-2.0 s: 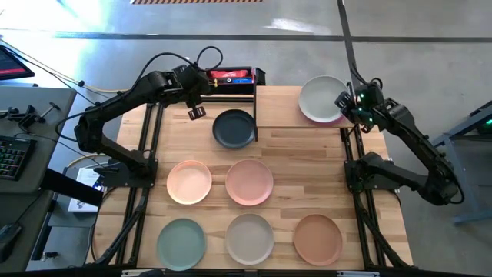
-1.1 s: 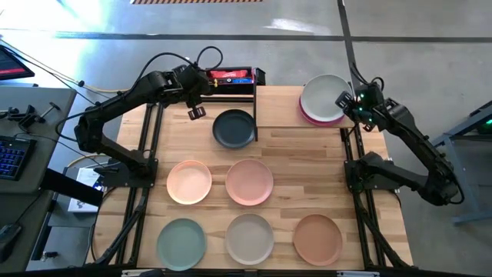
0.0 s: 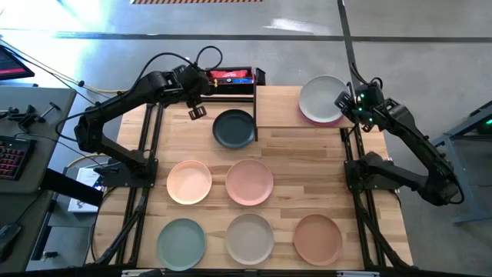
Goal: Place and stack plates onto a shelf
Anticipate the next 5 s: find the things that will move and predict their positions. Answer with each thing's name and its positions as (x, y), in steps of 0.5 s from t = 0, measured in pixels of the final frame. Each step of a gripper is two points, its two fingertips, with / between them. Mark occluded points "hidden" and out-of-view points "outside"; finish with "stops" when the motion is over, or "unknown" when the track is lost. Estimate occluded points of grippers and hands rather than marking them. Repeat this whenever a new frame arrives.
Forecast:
robot's left gripper: (196, 89)/(198, 95) (196, 90)/(198, 95) (196, 90)/(198, 95) (196, 90)/(198, 95) (196, 90)/(198, 95) (196, 90)/(198, 95) (196, 90)/(198, 95) (196, 90)/(198, 95) (198, 87)/(201, 92) (200, 86)/(203, 91) (198, 100)/(202, 105)
robot's right gripper: (342, 110)/(342, 110) (340, 111)/(340, 111) (340, 111)/(341, 111) (341, 113)/(341, 113) (339, 111)/(343, 115) (337, 109)/(343, 115) (326, 119)/(330, 122) (316, 130)/(320, 132) (299, 145)/(304, 144) (288, 159)/(295, 158) (279, 165)/(285, 163)

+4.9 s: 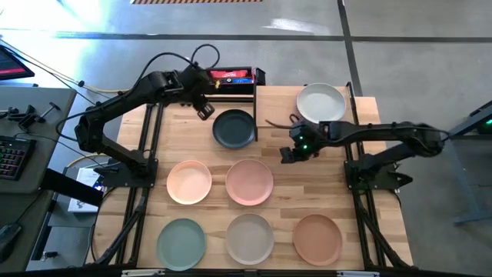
pink plate: (249, 182) (249, 182) (249, 182) (250, 183) (250, 184) (251, 185) (260, 175) (268, 165) (279, 148) (296, 126) (313, 104)
robot's left gripper: (201, 95)/(204, 100) (197, 111)/(201, 116) (197, 122)/(201, 127) stops
robot's right gripper: (282, 163)/(288, 161) (272, 172)/(278, 170) (270, 174)/(277, 172) (266, 176)/(273, 174) (268, 178)/(272, 176) (270, 177)/(271, 177) (272, 175)/(272, 175) (283, 164)/(283, 164) (301, 143)/(301, 143) (318, 125)/(318, 125) (337, 108)/(337, 108)

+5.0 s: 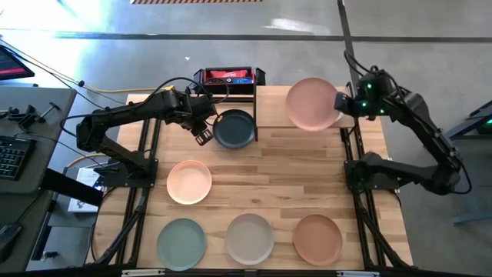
pink plate: (313, 104) (317, 100) (321, 98) (321, 99) (321, 101) (321, 102) (321, 102) (321, 102) (322, 101) (324, 99) (325, 99)
robot's left gripper: (198, 122)/(201, 127) (198, 122)/(201, 127) (198, 122)/(201, 127) (198, 122)/(201, 127) (198, 122)/(201, 127) (198, 122)/(201, 127) (198, 122)/(201, 127) (198, 122)/(201, 127) (198, 122)/(201, 127) (198, 122)/(201, 127) (194, 131)/(196, 136)
robot's right gripper: (337, 108)/(337, 108) (342, 108)/(342, 108) (346, 107)/(346, 107) (342, 109)/(342, 109) (343, 107)/(345, 108) (339, 107)/(344, 111) (317, 116)/(322, 118) (298, 121)/(303, 122) (299, 119)/(304, 121) (305, 120)/(310, 121) (292, 136)/(297, 137)

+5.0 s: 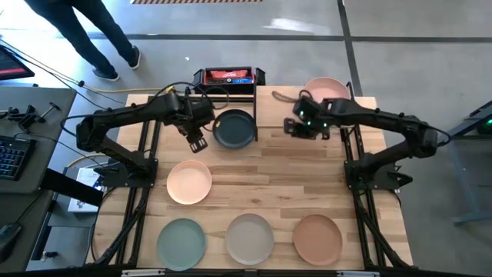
dark blue plate: (234, 129) (234, 129) (234, 129) (234, 129) (235, 129) (235, 128) (233, 127) (229, 126) (225, 126) (227, 139) (232, 155)
robot's left gripper: (194, 131)/(196, 136) (184, 149)/(186, 154) (215, 146)/(215, 152) (222, 144)/(221, 149) (223, 145)/(222, 150) (224, 143)/(223, 147) (224, 141)/(223, 146) (223, 142)/(222, 144) (218, 141)/(218, 141) (212, 141)/(212, 141) (211, 167)/(211, 167)
robot's right gripper: (292, 136)/(297, 137) (286, 155)/(291, 155) (287, 168)/(292, 166) (287, 169)/(292, 167) (287, 167)/(292, 165) (287, 166)/(292, 165) (287, 166)/(292, 165) (287, 165)/(292, 164) (286, 164)/(291, 162) stops

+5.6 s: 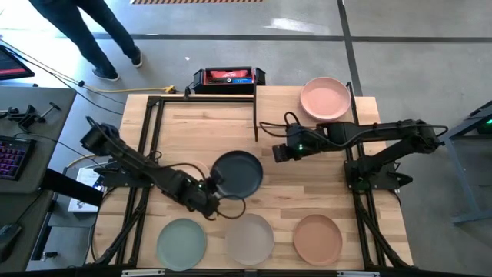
dark blue plate: (237, 175) (243, 173) (250, 171) (254, 169) (256, 168) (260, 170) (266, 161) (274, 137) (288, 115) (302, 100) (315, 98)
robot's left gripper: (218, 187)/(218, 187) (233, 186)/(233, 186) (232, 182)/(232, 182) (234, 180)/(234, 180) (235, 177)/(233, 180) (233, 176)/(231, 184) (213, 161)/(213, 168) (198, 139)/(199, 146) (178, 118)/(181, 124) (169, 112)/(172, 118) (169, 111)/(172, 118)
robot's right gripper: (275, 155)/(280, 154) (274, 160)/(279, 159) (276, 165)/(279, 164) (277, 164)/(277, 164) (278, 161)/(278, 161) (281, 160)/(281, 160) (285, 148)/(285, 148) (297, 126)/(297, 126) (315, 106)/(315, 106) (325, 103)/(325, 103) (342, 106)/(342, 106)

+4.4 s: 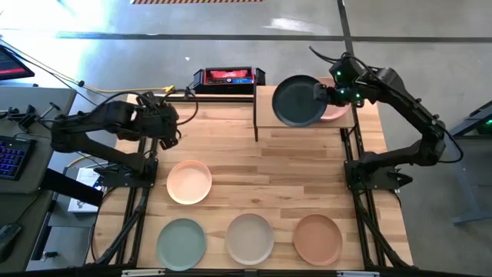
dark blue plate: (300, 101) (313, 99) (324, 92) (324, 94) (324, 95) stops
robot's right gripper: (325, 100)/(325, 100) (337, 106)/(337, 106) (344, 104)/(344, 104) (343, 108)/(343, 108) stops

